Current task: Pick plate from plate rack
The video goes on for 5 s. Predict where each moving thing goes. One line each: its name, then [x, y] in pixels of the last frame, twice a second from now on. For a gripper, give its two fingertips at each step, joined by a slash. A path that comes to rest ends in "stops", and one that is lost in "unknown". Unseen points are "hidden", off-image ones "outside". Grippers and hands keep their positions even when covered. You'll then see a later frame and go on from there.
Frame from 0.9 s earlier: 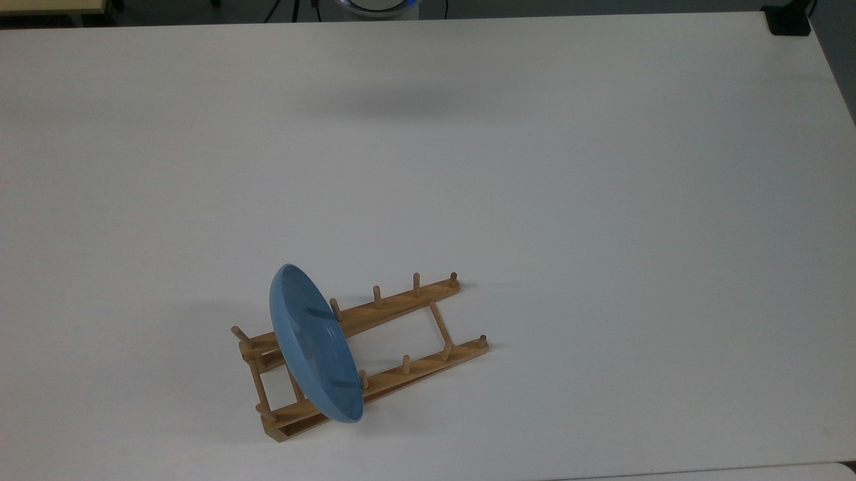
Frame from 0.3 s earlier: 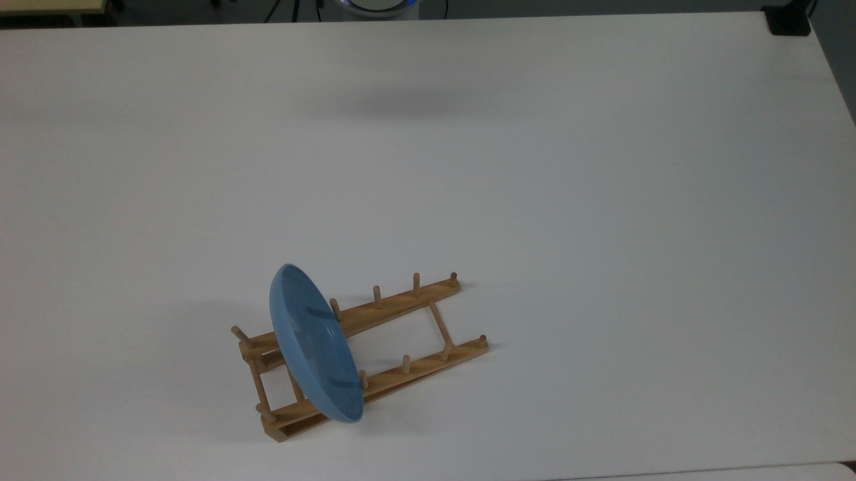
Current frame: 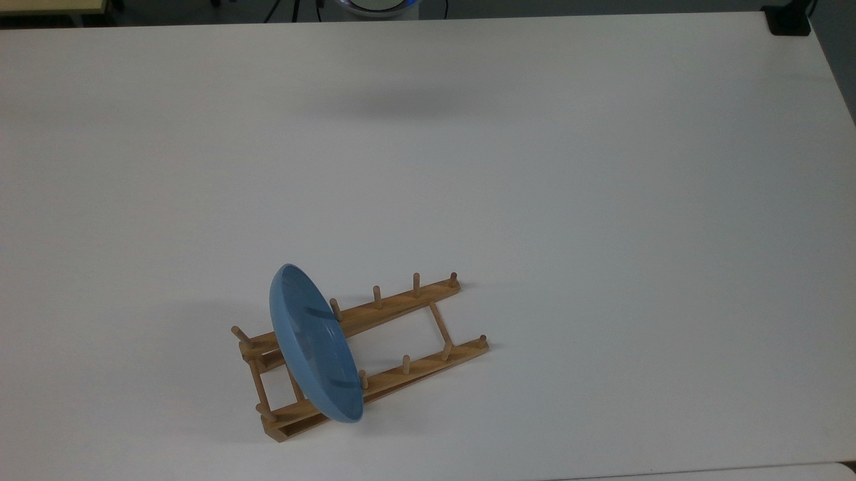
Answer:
blue plate: [317, 343] [317, 343] [317, 343] [317, 343] [317, 343] [312, 345] [309, 344] [311, 352] [308, 350] [317, 290] [337, 153]
black two-finger gripper: outside [231, 13]/[321, 9] [196, 42]/[292, 46] [199, 137]/[289, 157] [221, 218]/[292, 255] [223, 251]/[281, 289] [244, 272]/[276, 289] [258, 280]/[268, 286] [252, 276]/[260, 281] [257, 218]/[264, 223] [260, 109]/[268, 112]

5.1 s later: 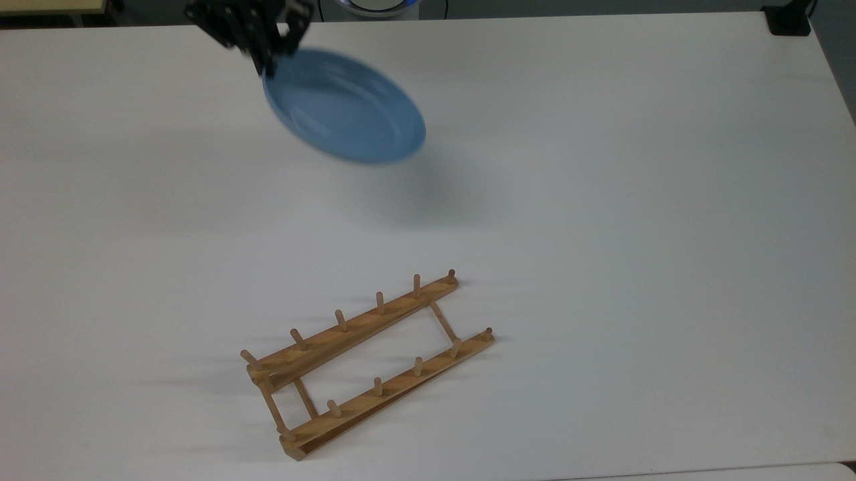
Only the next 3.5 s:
blue plate: [344, 107] [326, 73] [343, 141] [348, 159] [346, 164] stops
black two-finger gripper: [261, 73]/[269, 76] [251, 72]/[259, 71] [278, 137]/[285, 135] [279, 157]/[294, 156] [261, 159]/[298, 162] outside outside outside

